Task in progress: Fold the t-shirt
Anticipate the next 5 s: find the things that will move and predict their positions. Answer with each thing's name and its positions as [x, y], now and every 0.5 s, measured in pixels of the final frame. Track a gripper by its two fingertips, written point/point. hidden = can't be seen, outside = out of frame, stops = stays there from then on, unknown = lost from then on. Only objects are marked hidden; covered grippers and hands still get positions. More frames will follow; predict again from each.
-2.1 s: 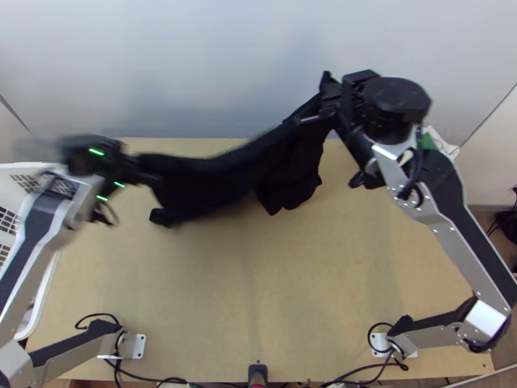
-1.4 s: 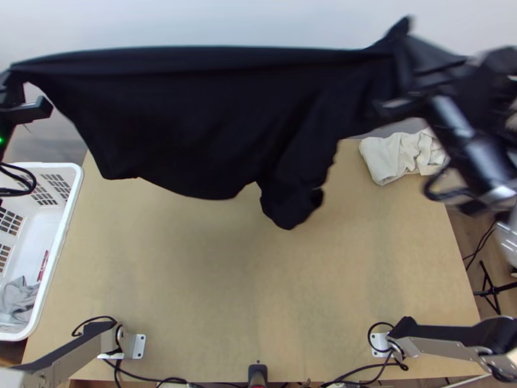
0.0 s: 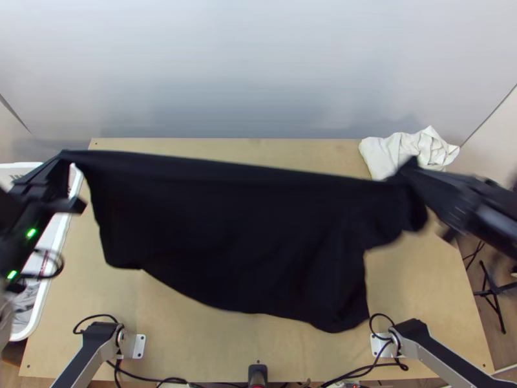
black t-shirt: [246, 236] [238, 196] [241, 198] [242, 192] [241, 205] [241, 210] stops
robot's left gripper: [69, 152]/[69, 152] [104, 129]/[105, 129] [135, 138]/[135, 138] [146, 134]/[146, 134] [147, 151]/[147, 151] [153, 169]/[154, 169] [135, 170]/[159, 176] [117, 215]/[141, 223] [128, 231]/[150, 238] [136, 228]/[157, 233] [137, 224]/[158, 229]
robot's right gripper: [404, 162]/[404, 162] [360, 125]/[360, 125] [347, 122]/[347, 122] [341, 118]/[341, 118] [322, 154]/[322, 154] [325, 187]/[325, 187] [317, 192]/[345, 185] [320, 240]/[347, 231] [319, 266]/[343, 254] [310, 274]/[331, 261] [304, 270]/[323, 258]

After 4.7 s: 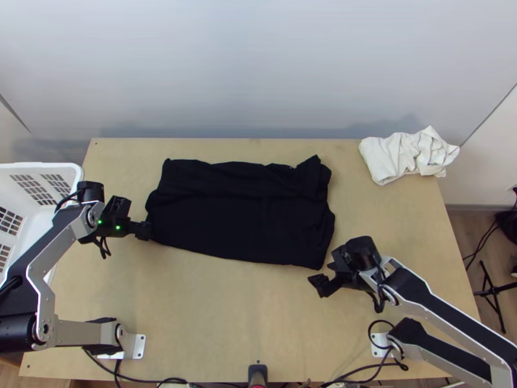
robot's left gripper: [137, 227]/[158, 232] [138, 224]/[159, 229] [138, 227]/[159, 232] [140, 229]/[161, 234] [139, 231]/[161, 236] [139, 231]/[160, 236] [138, 229]/[160, 234] [138, 228]/[160, 233] [139, 229]/[161, 233] [140, 230]/[162, 234] [152, 225]/[152, 225]
robot's right gripper: [307, 278]/[328, 265] [303, 262]/[321, 252] [308, 259]/[308, 259] [309, 214]/[309, 214] [306, 216]/[329, 215] [310, 248]/[332, 243] [295, 256]/[316, 248] [294, 252]/[311, 245] [303, 245]/[304, 244] [306, 246]/[306, 246] [308, 246]/[309, 246]

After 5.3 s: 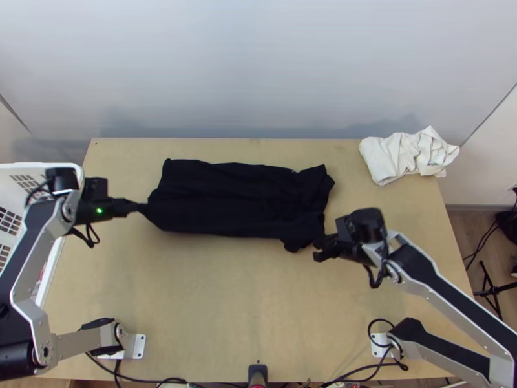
black t-shirt: [242, 201] [241, 198] [241, 195] [242, 194] [245, 195] [246, 196] [246, 196] [246, 196] [247, 194] [252, 192] [263, 191]
robot's left gripper: [141, 207]/[141, 207] [129, 175]/[129, 175] [137, 173]/[137, 173] [146, 169]/[146, 169] [160, 170]/[160, 170] [150, 170]/[169, 165] [144, 180]/[162, 172] [158, 189]/[172, 180] [179, 184]/[180, 183] [184, 158]/[184, 158] [223, 160]/[223, 159]
robot's right gripper: [315, 239]/[315, 239] [324, 202]/[324, 202] [319, 179]/[319, 179] [321, 179]/[321, 179] [319, 178]/[319, 178] [311, 178]/[331, 175] [321, 195]/[347, 192] [328, 212]/[353, 210] [329, 220]/[353, 219] [330, 227]/[355, 227] [335, 237]/[358, 236]

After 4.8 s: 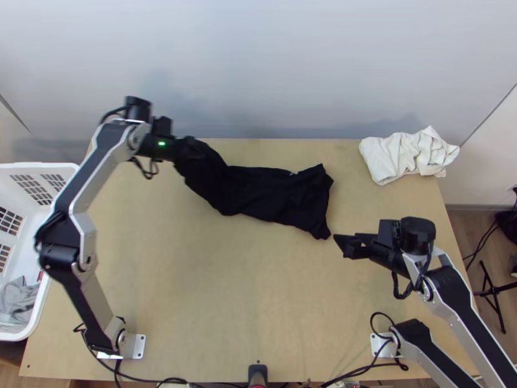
black t-shirt: [258, 191] [270, 193] [281, 194] [286, 196] stops
robot's left gripper: [206, 157]/[207, 157] [246, 161]/[247, 161] [282, 173]/[282, 174] [305, 186]/[305, 186] [315, 184]/[334, 192] [331, 174]/[340, 177] [315, 181]/[315, 181] [322, 207]/[322, 207] [332, 202]/[332, 202] [320, 197]/[320, 197] [312, 173]/[316, 175]

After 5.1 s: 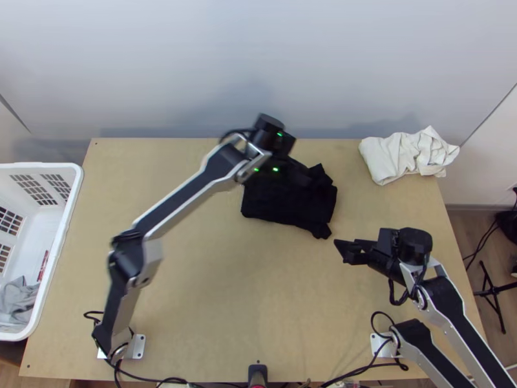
black t-shirt: [290, 196] [290, 196] [290, 196] [284, 195] [302, 180] [320, 165] [359, 140] [403, 106] [433, 108] [412, 147] [404, 161]
robot's left gripper: [304, 168]/[312, 173] [238, 156]/[262, 176] [184, 149]/[211, 167] [160, 151]/[189, 166] [147, 160]/[176, 173] [140, 172]/[169, 184] [135, 175]/[165, 186] [130, 179]/[159, 190] [130, 186]/[159, 196] [134, 194]/[162, 203] [131, 199]/[159, 208]
robot's right gripper: [333, 239]/[356, 240] [324, 227]/[345, 230] [305, 212]/[324, 217] [301, 213]/[303, 213] [319, 186]/[320, 186] [338, 154]/[339, 154] [377, 115]/[378, 115] [425, 67]/[427, 67] [466, 61]/[468, 62] [423, 138]/[424, 138] [412, 169]/[414, 170]

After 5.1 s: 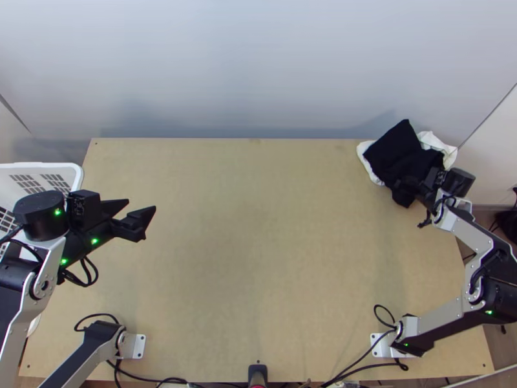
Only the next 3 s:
robot's left gripper: [131, 200]/[159, 209] [129, 210]/[157, 216] [118, 215]/[146, 217] [106, 224]/[135, 225] [98, 222]/[129, 223] [99, 231]/[130, 232] [98, 234]/[129, 234]
robot's right gripper: [406, 175]/[415, 177] [397, 187]/[425, 190] [378, 226]/[409, 223] [372, 238]/[405, 233] [370, 237]/[403, 231] [369, 235]/[402, 230] [384, 232]/[418, 233]

